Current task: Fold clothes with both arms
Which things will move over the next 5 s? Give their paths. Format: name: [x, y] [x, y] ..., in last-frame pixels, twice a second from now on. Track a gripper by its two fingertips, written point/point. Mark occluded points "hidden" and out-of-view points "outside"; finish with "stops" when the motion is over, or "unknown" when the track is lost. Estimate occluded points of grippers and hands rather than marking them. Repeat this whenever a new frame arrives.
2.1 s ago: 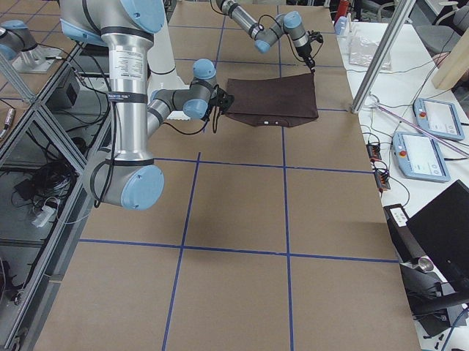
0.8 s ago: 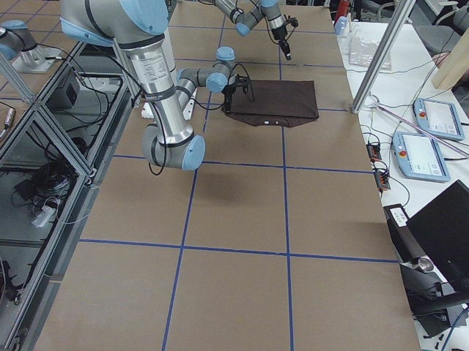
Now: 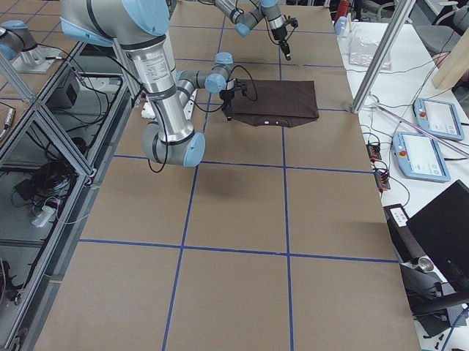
robot's right gripper: [227, 110]/[229, 121] [226, 120]/[230, 131] [230, 109]/[234, 119] [233, 104]/[237, 114] [230, 109]/[233, 118] [232, 113]/[235, 122] [235, 124]/[240, 134] [236, 117]/[240, 127] [235, 106]/[229, 116] [234, 108]/[228, 114] [233, 109]/[227, 115]

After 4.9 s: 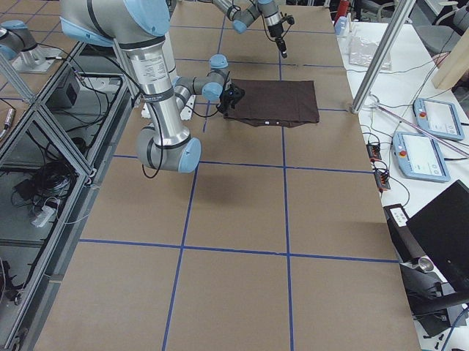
dark brown T-shirt: [272, 102] [272, 102] [272, 103] [267, 104] [263, 105] [261, 106] [259, 107] stops
robot's left gripper: [283, 57]/[285, 59] [283, 57]/[285, 58] [283, 56]/[284, 58] [281, 56]/[282, 57] [255, 63]/[258, 63] [224, 78]/[226, 79] [214, 84]/[216, 85] [214, 85]/[215, 86] [213, 79]/[213, 79] [220, 60]/[220, 60] [236, 62]/[236, 62]
robot's right gripper: [233, 109]/[226, 115] [234, 110]/[227, 117] [231, 114]/[230, 116] [230, 111]/[229, 112] [219, 109]/[218, 110] [215, 109]/[215, 110] [215, 109]/[214, 110] [215, 109]/[214, 110] [210, 106]/[209, 107] [216, 95]/[216, 96] [242, 94]/[241, 95]

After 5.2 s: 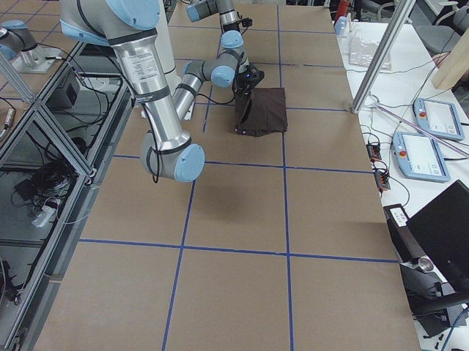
robot's left gripper: [240, 63]/[240, 63] [265, 70]/[265, 70] [289, 72]/[291, 73] [278, 68]/[283, 72] [258, 79]/[260, 82] [257, 86]/[257, 87] [260, 90]/[260, 90] [276, 90]/[277, 90] [309, 79]/[309, 79] [303, 70]/[303, 70] [286, 58]/[286, 58]
robot's right gripper: [249, 95]/[248, 96] [269, 103]/[269, 104] [302, 108]/[295, 116] [304, 104]/[294, 117] [303, 103]/[293, 116] [303, 103]/[292, 117] [303, 103]/[292, 116] [301, 103]/[291, 116] [299, 102]/[288, 116] [294, 99]/[284, 113] [272, 98]/[266, 108]

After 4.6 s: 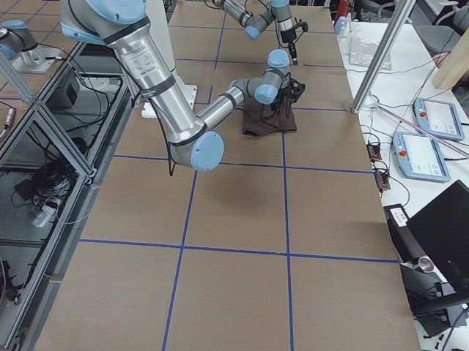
robot's left gripper: [296, 66]/[296, 66] [285, 57]/[285, 57] stops
robot's right gripper: [288, 98]/[278, 112] [266, 100]/[262, 106] [256, 106]/[256, 106] [258, 108]/[258, 108] [264, 110]/[264, 110] [278, 112]/[278, 112] [297, 110]/[297, 110] [281, 108]/[278, 111] [275, 108]/[266, 115] [273, 109]/[264, 116] [268, 112]/[260, 118]

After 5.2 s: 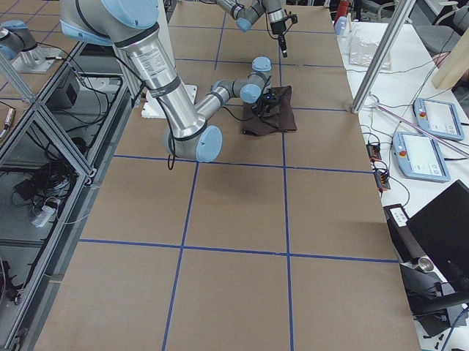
robot's right gripper: [268, 112]/[260, 118] [266, 114]/[262, 117] [265, 116]/[265, 116] [268, 115]/[268, 115] [270, 112]/[264, 116] [271, 113]/[261, 118] [269, 115]/[261, 120] [266, 117]/[266, 118] [278, 115]/[278, 115] [295, 115]/[295, 116] [305, 117]/[300, 120]

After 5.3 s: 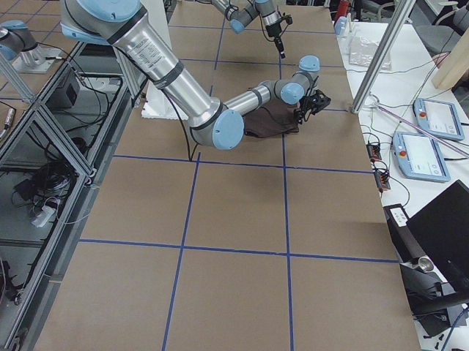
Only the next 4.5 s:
robot's left gripper: [283, 58]/[283, 59] [278, 42]/[278, 44] [281, 16]/[279, 19] [273, 0]/[272, 4] outside/[265, 3] stops
robot's right gripper: [311, 116]/[300, 123] [314, 141]/[304, 156] [305, 188]/[305, 211] [278, 208]/[280, 232] [271, 206]/[273, 230] stops

